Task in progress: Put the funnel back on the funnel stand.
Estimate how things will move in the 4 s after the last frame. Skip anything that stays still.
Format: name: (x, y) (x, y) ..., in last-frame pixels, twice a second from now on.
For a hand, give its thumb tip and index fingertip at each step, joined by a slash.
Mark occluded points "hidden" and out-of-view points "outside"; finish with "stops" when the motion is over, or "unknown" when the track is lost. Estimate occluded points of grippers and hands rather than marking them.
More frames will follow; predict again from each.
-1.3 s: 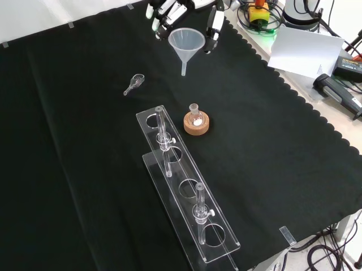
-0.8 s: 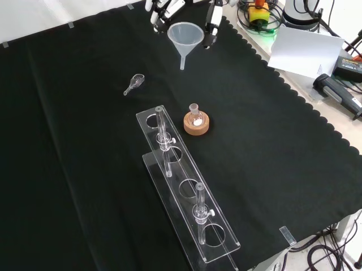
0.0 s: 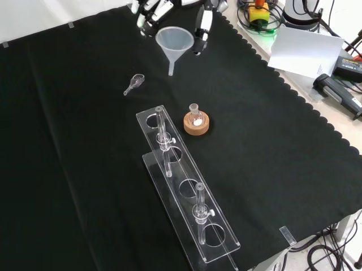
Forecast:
translucent plastic funnel: (174, 45) (153, 46) (151, 64) (152, 83) (153, 96) (150, 105) (151, 113) stops
five-fingered robot hand: (196, 52)/(147, 34) (177, 54)/(127, 34) (176, 72)/(122, 54) (177, 89)/(121, 76) (177, 101)/(123, 92) (172, 105)/(117, 97) (173, 107)/(114, 102) (175, 96)/(114, 87) (180, 85)/(119, 72)

